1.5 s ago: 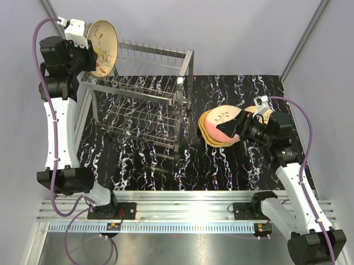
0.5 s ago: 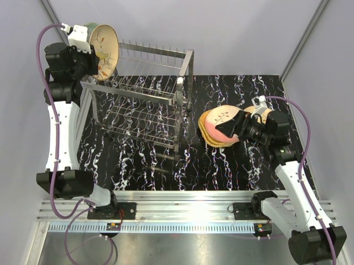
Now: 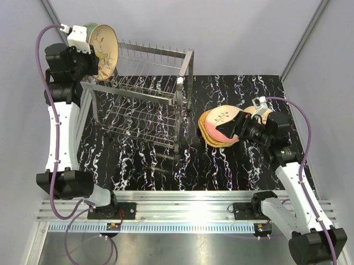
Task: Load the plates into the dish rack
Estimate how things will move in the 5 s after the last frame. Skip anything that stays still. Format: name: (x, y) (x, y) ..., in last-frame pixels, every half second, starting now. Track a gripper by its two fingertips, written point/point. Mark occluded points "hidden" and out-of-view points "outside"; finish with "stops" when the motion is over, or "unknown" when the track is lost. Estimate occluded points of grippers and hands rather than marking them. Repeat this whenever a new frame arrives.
robot's left gripper: (93, 57)/(97, 58) (89, 52)/(96, 53) (81, 47)/(100, 50) (69, 46)/(92, 47) (68, 46)/(90, 47) (66, 47)/(88, 47) (59, 47)/(85, 46) (61, 48)/(88, 48) (113, 90)/(132, 95) (131, 124)/(147, 131) (130, 127)/(147, 134)
robot's right gripper: (217, 127)/(228, 128) (217, 127)/(228, 127) (217, 127)/(228, 127) (217, 128)/(228, 129) (217, 129)/(227, 129) (216, 129)/(227, 129) (216, 129)/(227, 129) (217, 129)/(228, 129) (233, 126)/(245, 134) (245, 128)/(256, 138) (245, 134)/(247, 135)

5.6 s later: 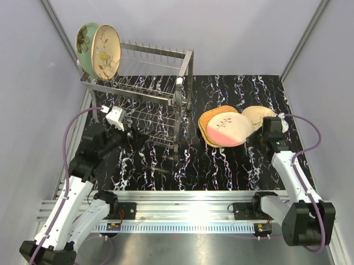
cream and pink plate: (230, 129) (226, 130) (225, 130) (225, 130) (225, 130) (226, 130) (227, 129) (226, 124) (227, 119) (225, 125) (221, 133)
robot's left gripper: (132, 129)/(148, 135) (133, 129)/(149, 135) (133, 130)/(150, 135) (134, 130)/(150, 136) (134, 130)/(150, 136) (134, 130)/(150, 136) (133, 130)/(149, 136) (133, 130)/(149, 134) (133, 130)/(150, 133) (146, 129)/(158, 128) (159, 133)/(167, 130)
robot's right gripper: (248, 139)/(248, 139) (240, 138)/(245, 143) (237, 138)/(246, 148) (234, 138)/(241, 147) (235, 137)/(239, 142) (238, 138)/(239, 141) (240, 135)/(241, 137) (239, 128)/(240, 130) (241, 124)/(242, 126) (241, 131)/(241, 133) (239, 139)/(239, 141)

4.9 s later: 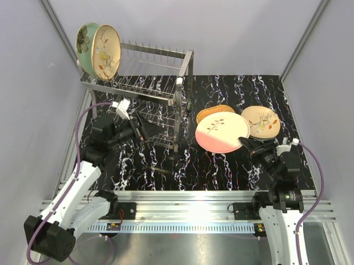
cream and pink plate: (222, 132) (214, 134) (208, 139) (206, 141) (203, 143) (194, 138) (185, 133) (170, 108) (153, 77) (126, 52) (112, 43)
robot's left gripper: (156, 132)/(165, 129) (175, 140)/(182, 137) (193, 140)/(196, 133) (199, 141)/(200, 138) (193, 144)/(193, 144) (189, 144)/(189, 144) (180, 138)/(181, 138) (148, 111)/(149, 112) (135, 72)/(138, 73) (110, 48)/(113, 49) (105, 42)/(107, 42)
robot's right gripper: (240, 138)/(240, 140) (235, 138)/(235, 140) (231, 141)/(230, 142) (230, 141)/(230, 142) (229, 141)/(229, 142) (228, 137)/(228, 141) (231, 130)/(231, 134) (230, 121)/(232, 126) (226, 116)/(228, 122) (222, 116)/(225, 121) (221, 116)/(224, 121)

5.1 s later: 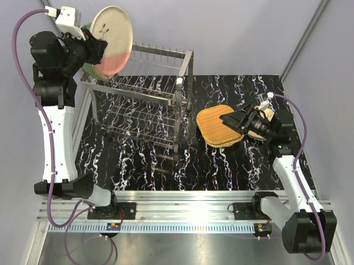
cream and pink plate: (111, 41) (111, 41) (110, 46) (111, 52) (111, 52) stops
robot's left gripper: (103, 40)/(106, 41) (103, 40)/(106, 41) (103, 46)/(105, 46) (104, 50)/(106, 51) (104, 51)/(106, 52) (102, 51)/(105, 52) (97, 47)/(103, 48) (90, 43)/(107, 46) (74, 35)/(99, 39) (93, 66)/(115, 71) (120, 110)/(136, 115)
robot's right gripper: (221, 116)/(224, 121) (220, 116)/(223, 122) (220, 116)/(223, 122) (220, 117)/(223, 122) (220, 117)/(223, 122) (219, 117)/(223, 122) (219, 117)/(223, 122) (219, 118)/(223, 123) (220, 118)/(224, 124) (229, 124)/(236, 132) (240, 132)/(245, 137)

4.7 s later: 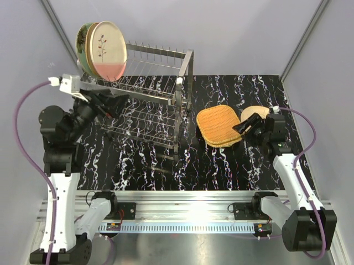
robot's left gripper: (111, 89)/(128, 93) (126, 121)/(142, 126) (129, 125)/(145, 131) stops
robot's right gripper: (234, 127)/(242, 135) (238, 134)/(243, 139) (238, 132)/(242, 136) (239, 129)/(244, 134) (238, 128)/(242, 133) (234, 129)/(238, 134) (237, 133)/(238, 134) (240, 136)/(241, 137) (239, 143)/(240, 144) (236, 139)/(241, 146) (233, 142)/(237, 148)

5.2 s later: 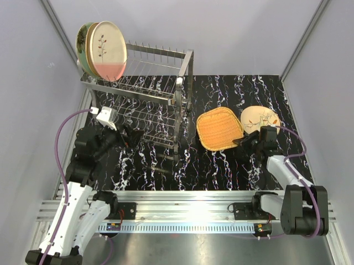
square orange wicker plate: (220, 129) (223, 130) (223, 127) (222, 125) (215, 141) (209, 156) (206, 157) (198, 150) (184, 138) (142, 95) (126, 48)
robot's left gripper: (126, 126)/(143, 130) (125, 127)/(142, 131) (124, 127)/(141, 130) (139, 130)/(151, 132) (159, 144)/(166, 145) (179, 154)/(188, 152) (189, 151)/(190, 151) (185, 153)/(186, 153) (167, 136)/(169, 136) (115, 96)/(117, 96) (105, 49)/(108, 50)
robot's right gripper: (234, 142)/(236, 144) (238, 138)/(239, 140) (238, 130)/(239, 131) (241, 128)/(241, 130) (239, 150)/(239, 151) (232, 160)/(232, 161) (229, 161)/(230, 161) (227, 152)/(231, 157) (227, 152)/(232, 158) (226, 145)/(231, 151) (223, 137)/(228, 144)

